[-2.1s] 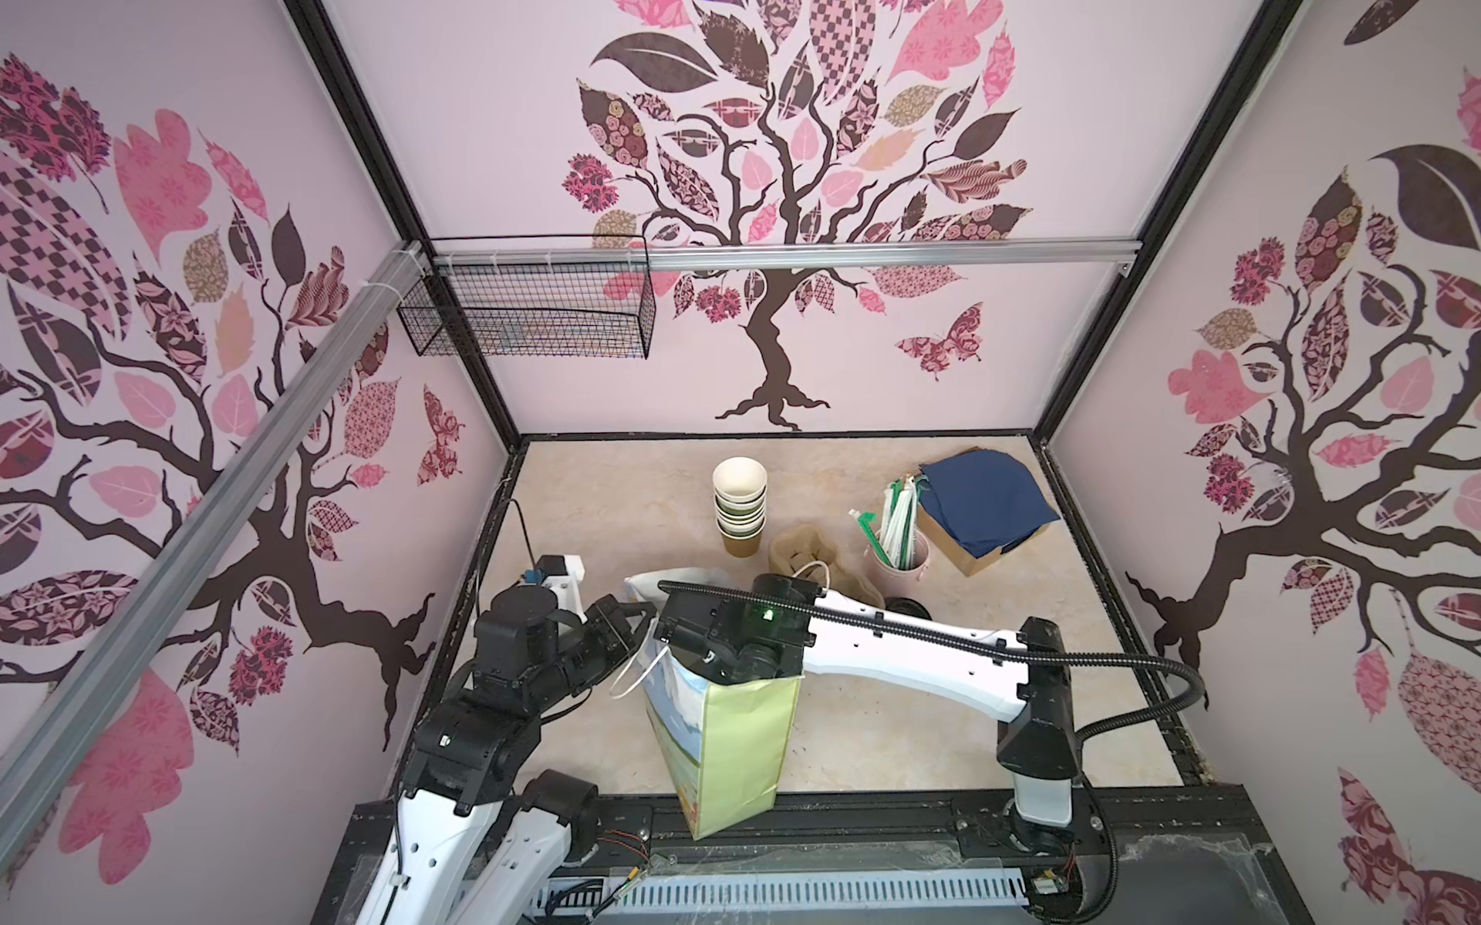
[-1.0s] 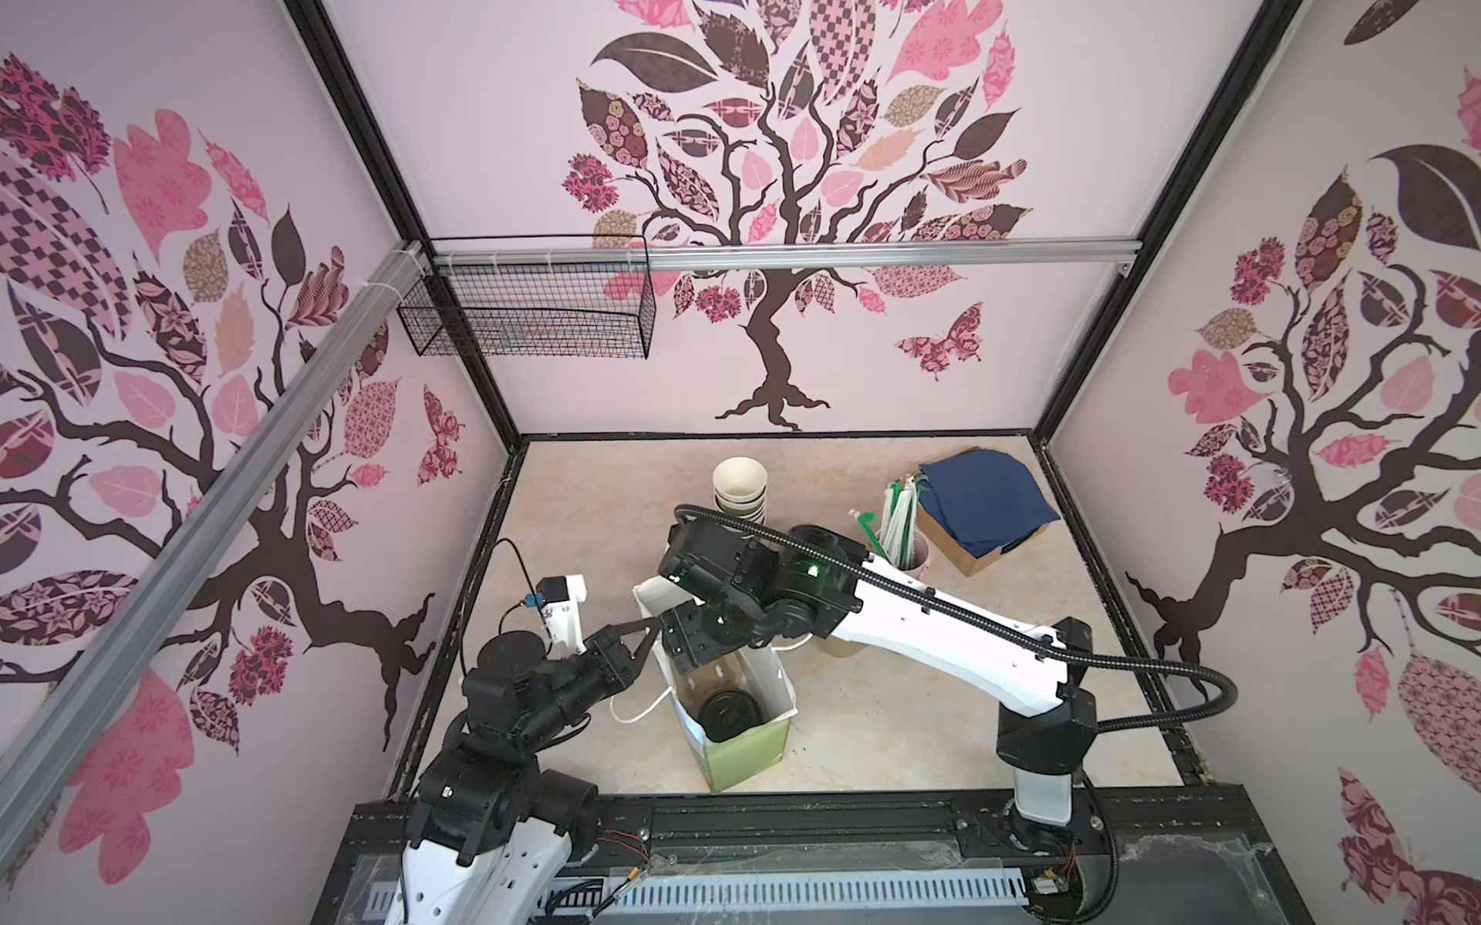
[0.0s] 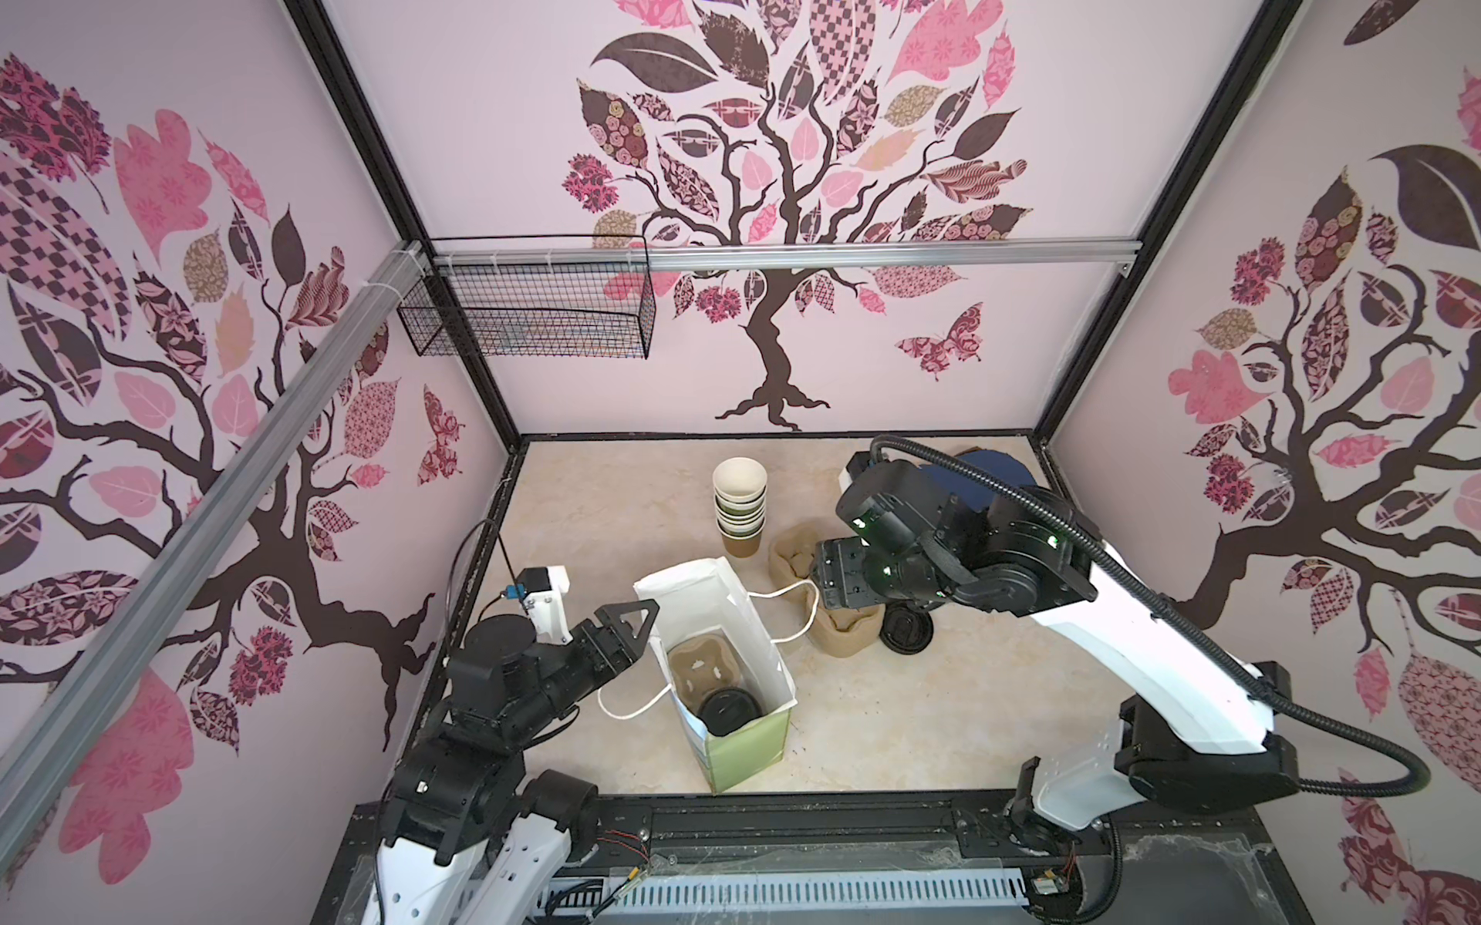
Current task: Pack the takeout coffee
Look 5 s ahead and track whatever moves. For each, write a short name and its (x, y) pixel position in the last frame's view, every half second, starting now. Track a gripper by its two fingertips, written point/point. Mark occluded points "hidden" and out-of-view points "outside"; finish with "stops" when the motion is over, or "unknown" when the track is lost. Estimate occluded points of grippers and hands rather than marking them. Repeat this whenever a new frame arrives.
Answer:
robot's left gripper: (631, 626)/(658, 606) (601, 641)/(649, 604) (625, 622)/(655, 605) (645, 603)/(647, 602) (656, 593)/(658, 592) (663, 597)/(664, 596) (667, 605)/(669, 605) (671, 604)/(673, 604) (663, 606)/(667, 604) (640, 605)/(680, 585) (531, 584)/(582, 540)
robot's right gripper: (811, 571)/(866, 563) (835, 572)/(888, 574) (841, 566)/(892, 568) (842, 548)/(892, 549) (838, 541)/(888, 542) (839, 541)/(888, 542) (839, 540)/(888, 541) (840, 539)/(889, 541) (841, 540)/(891, 543) (859, 543)/(910, 548) (933, 525)/(981, 548)

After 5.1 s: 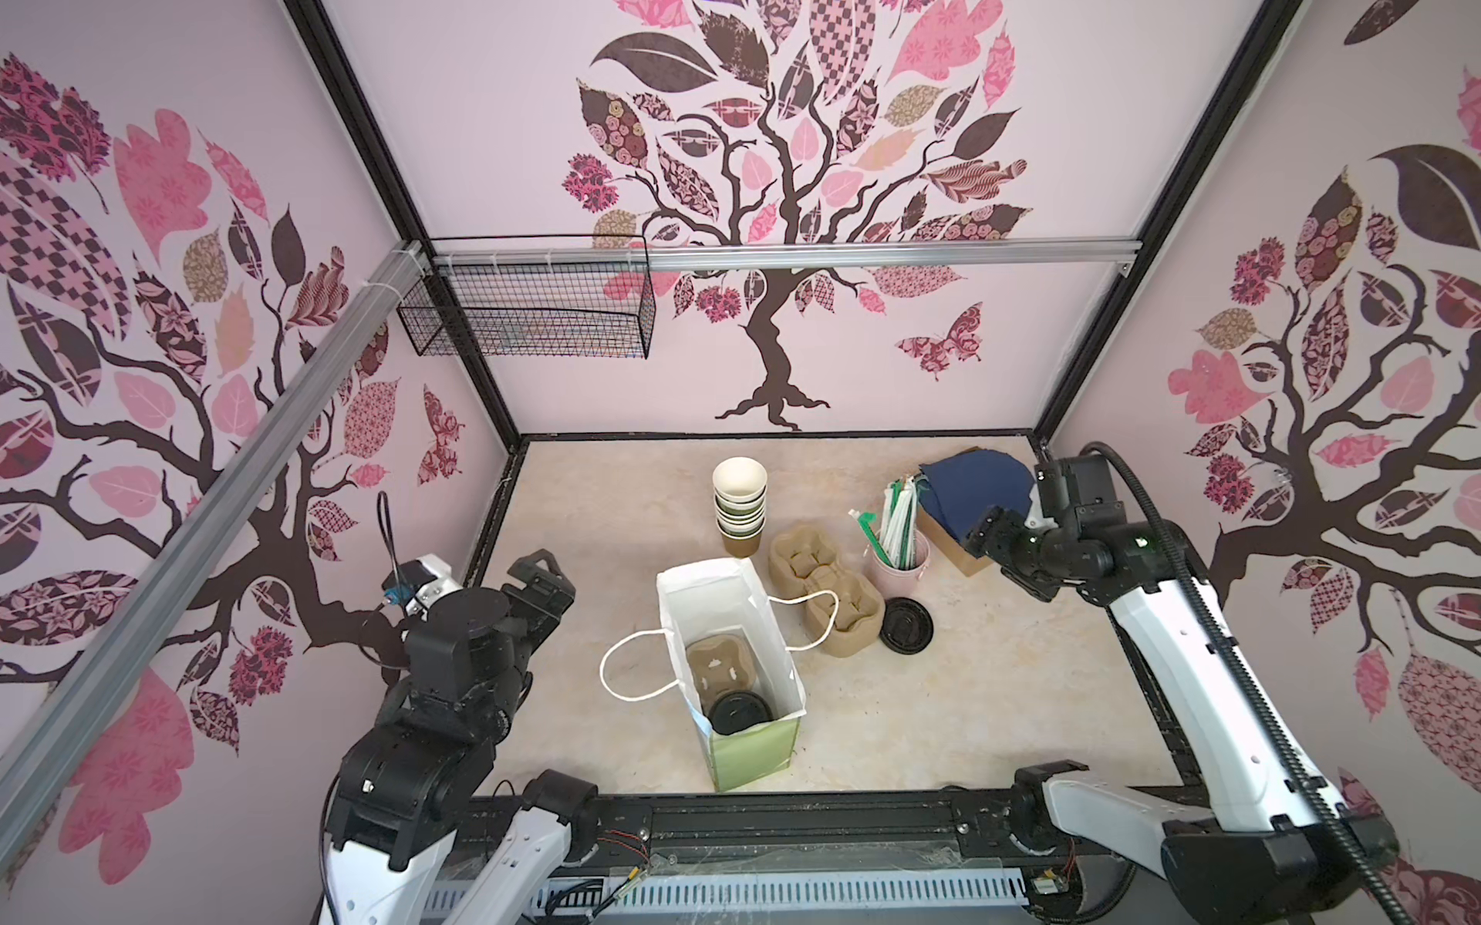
green wrapped straw: (875, 541) (875, 541) (875, 541) (875, 541) (875, 541) (875, 541) (884, 524) (898, 502) (820, 516) (737, 549) (717, 624)
robot's left gripper: (506, 605)/(552, 554) (495, 638)/(536, 581) (504, 638)/(546, 582) (511, 636)/(553, 583) (512, 636)/(554, 583) (513, 636)/(555, 583) (514, 632)/(556, 581) (506, 597)/(565, 558) (539, 565)/(604, 542) (571, 625)/(625, 595) (592, 640)/(637, 606)
robot's right gripper: (960, 538)/(1004, 568) (903, 532)/(932, 538) (872, 517)/(895, 532) (864, 515)/(878, 526) (862, 517)/(871, 523) (865, 515)/(866, 515) (874, 504)/(875, 505) (908, 460)/(909, 461) (893, 417)/(893, 418) (727, 505)/(728, 505) (711, 589)/(712, 588)

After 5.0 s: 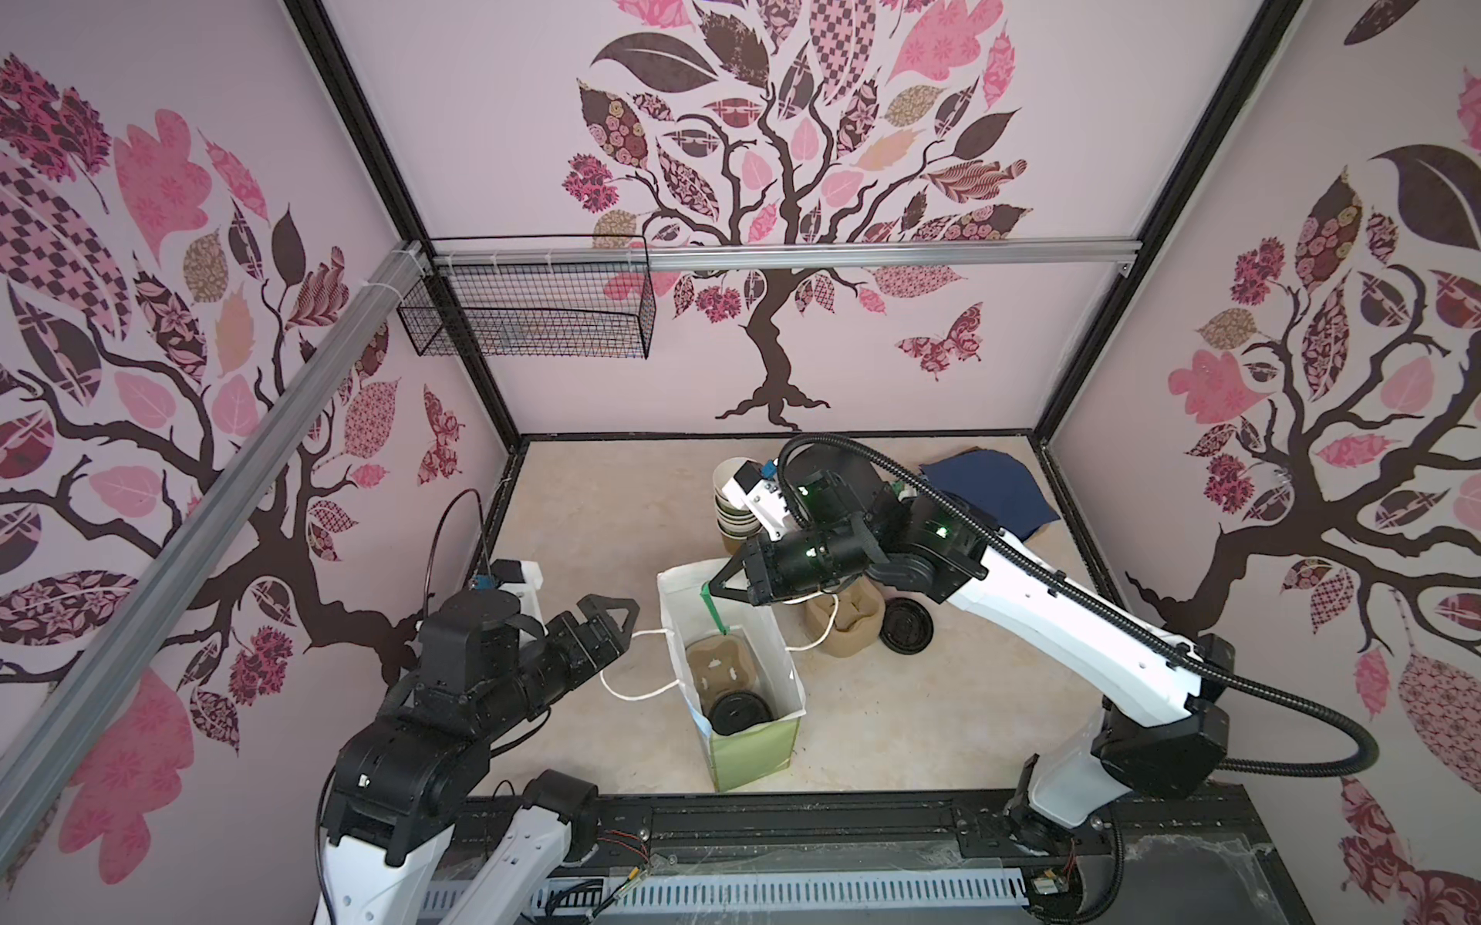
green wrapped straw: (717, 624) (724, 629) (710, 654) (713, 684) stops
robot's left gripper: (592, 640)/(637, 606) (601, 639)/(644, 606) (599, 638)/(641, 606) (601, 626)/(647, 597) (591, 597)/(637, 570) (579, 590)/(628, 562) (583, 577)/(631, 548) (579, 573)/(629, 544) (584, 559)/(634, 531) stops
robot's right gripper: (711, 589)/(712, 588) (707, 597)/(708, 597) (684, 617)/(696, 615) (672, 568)/(699, 564) (929, 509)/(958, 522) (1000, 546)/(1019, 574) (1010, 518)/(1024, 549) (1000, 510)/(1012, 538) (996, 514)/(1005, 538) (997, 515)/(1001, 526) (997, 513)/(1001, 525)

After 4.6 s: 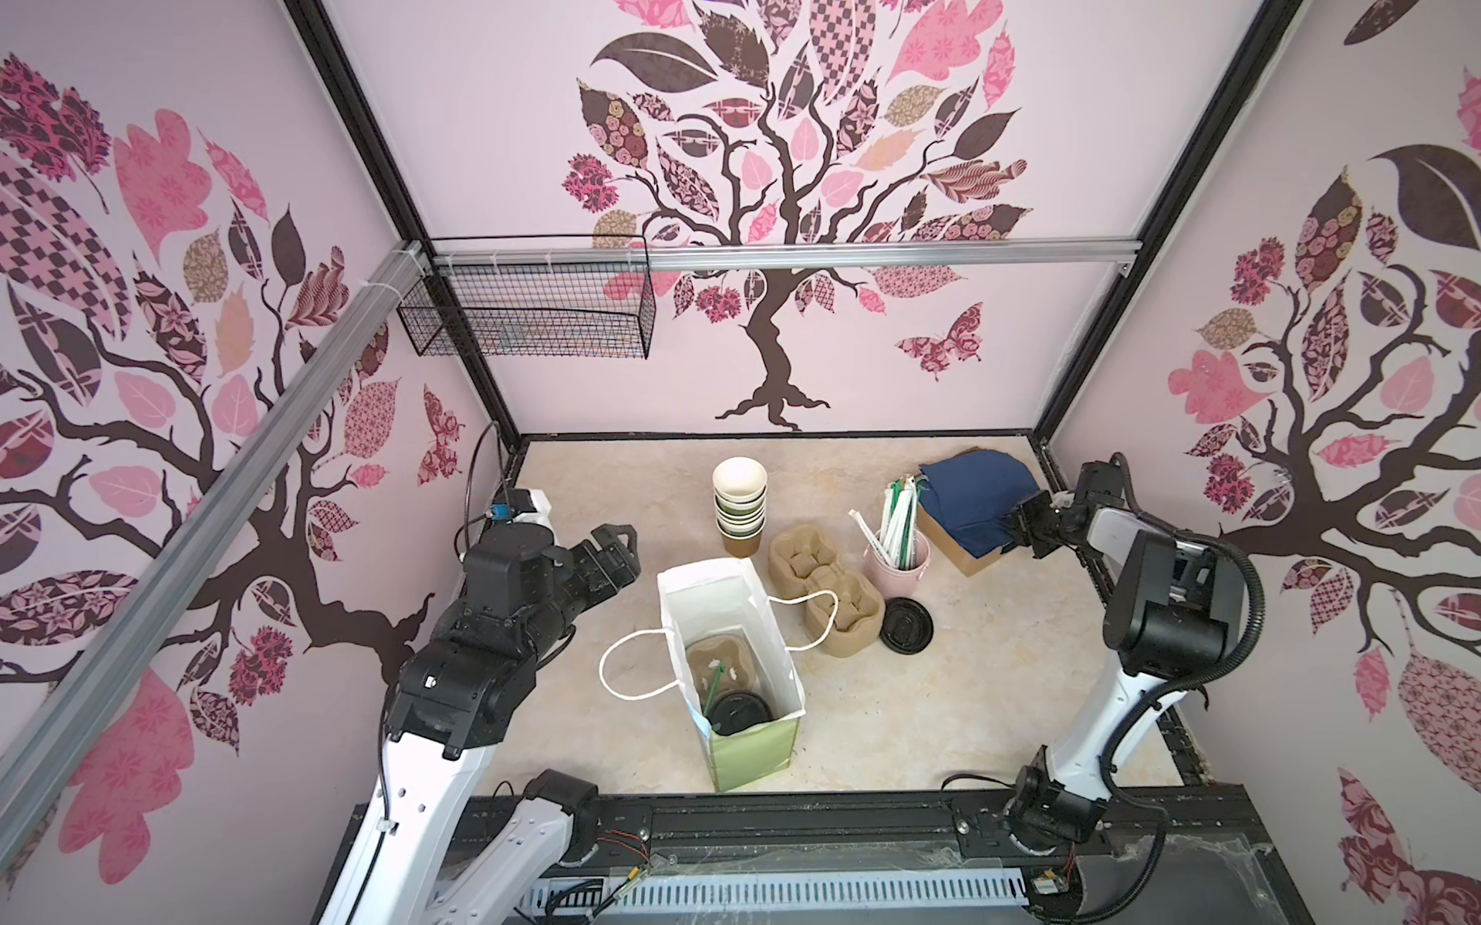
dark blue napkin: (986, 497) (986, 497) (986, 497) (986, 496) (989, 493) (1020, 478) (1013, 427) (904, 448) stops
robot's left gripper: (581, 559)/(632, 531) (576, 557)/(627, 529) (574, 557)/(625, 528) (571, 557)/(622, 528) (565, 548)/(618, 520) (612, 497)/(665, 490) (765, 444)/(812, 488) (807, 421)/(855, 481) (820, 431)/(860, 498) (836, 447)/(862, 491) (847, 457)/(848, 459)
robot's right gripper: (998, 515)/(1001, 523) (997, 514)/(1000, 524) (994, 520)/(997, 533) (996, 525)/(996, 526) (1015, 489)/(1015, 490) (1053, 442)/(1053, 444) (1034, 360)/(1034, 361) (931, 393)/(931, 395) (925, 406)/(925, 407) stops

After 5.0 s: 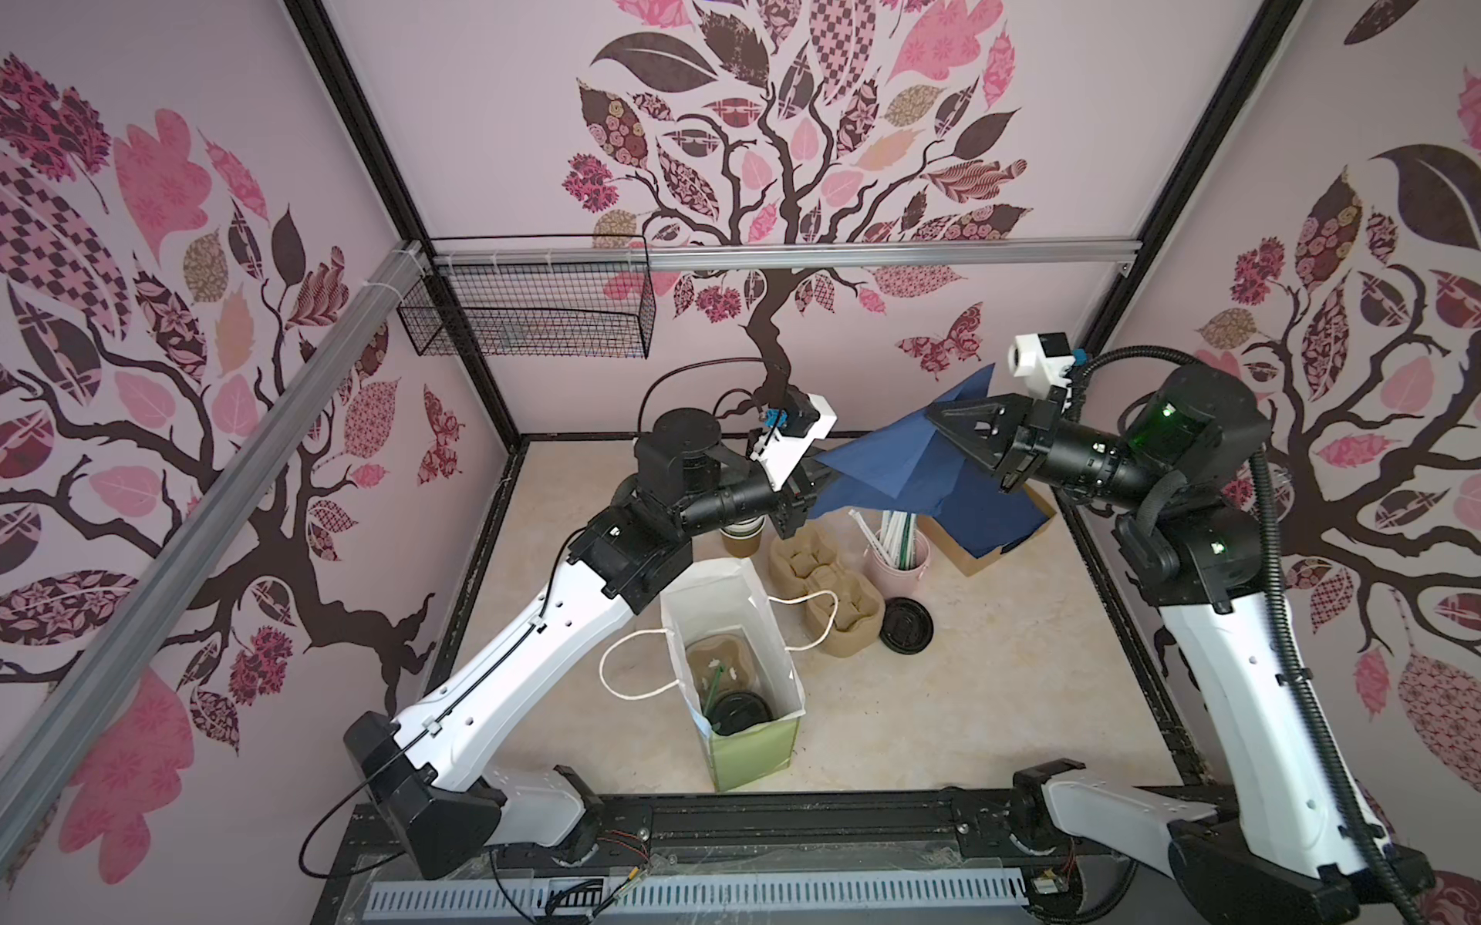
dark blue napkin: (909, 458) (858, 477) (819, 505) (825, 557) (820, 569) (818, 564) (832, 555) (792, 545) (754, 567) (741, 607) (729, 637)
robot's left gripper: (847, 457)/(848, 459) (797, 415)/(799, 417) (800, 460)/(801, 463) (832, 506)/(833, 509) (835, 517)/(835, 519) (834, 518)/(834, 521) (786, 473)/(804, 531) (592, 516)/(651, 520) (578, 625)/(630, 603) (647, 641)/(676, 627) (673, 640)/(683, 635)
robot's right gripper: (926, 412)/(925, 414) (962, 455)/(980, 462) (912, 477)/(934, 432) (853, 542)/(860, 470) (846, 571)/(844, 524) (843, 554)/(842, 538) (846, 550)/(846, 548) (835, 553)/(836, 551) (779, 544)/(781, 544) (744, 614)/(746, 613) (732, 642)/(734, 641)

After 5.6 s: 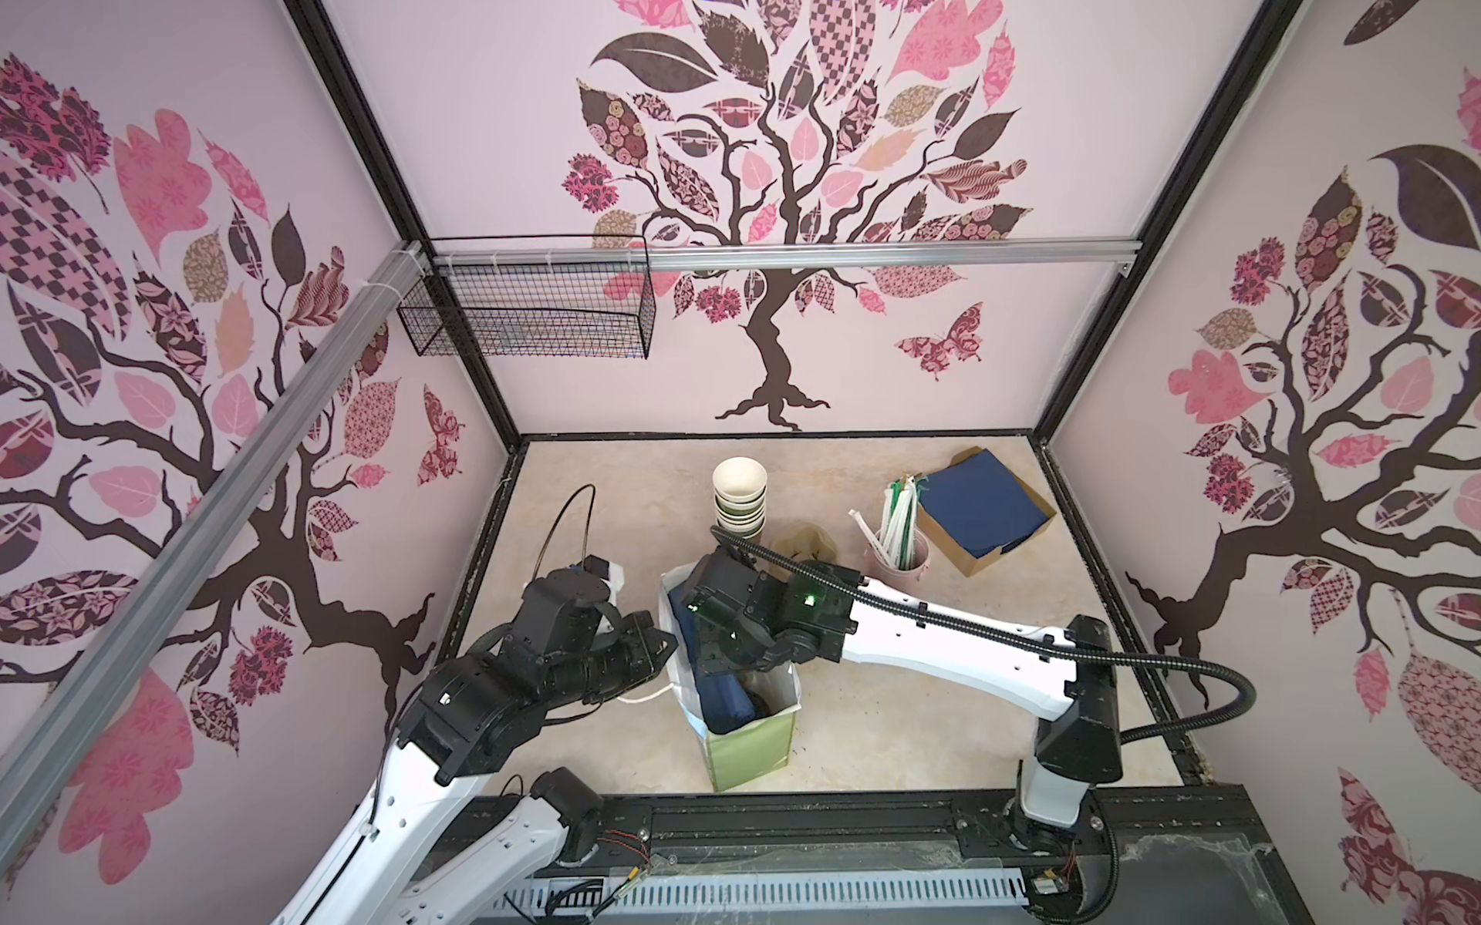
green and white paper bag: (731, 675) (729, 675) (728, 674) (727, 673) (705, 647) (683, 598) (673, 578) stops
dark blue napkin: (717, 654) (715, 657) (722, 661) (729, 663) (714, 646) (690, 604) (680, 580) stops
robot's left gripper: (675, 644)/(677, 643) (672, 645)/(674, 644) (670, 644)/(672, 643) (668, 641)/(670, 640) (641, 630)/(643, 629) (637, 587)/(639, 586) (631, 556)/(634, 554) (597, 554)/(629, 536) (452, 574)/(504, 540) (470, 664)/(517, 634) (515, 620)/(561, 600)
robot's right gripper: (709, 652)/(711, 652) (695, 655)/(716, 652) (678, 641)/(723, 634) (707, 631)/(722, 626) (718, 594)/(739, 587) (893, 522)/(916, 523) (899, 535)/(921, 536) (907, 533)/(932, 535) (983, 520)/(1007, 531) (998, 573)/(1036, 588) (989, 563)/(1031, 575)

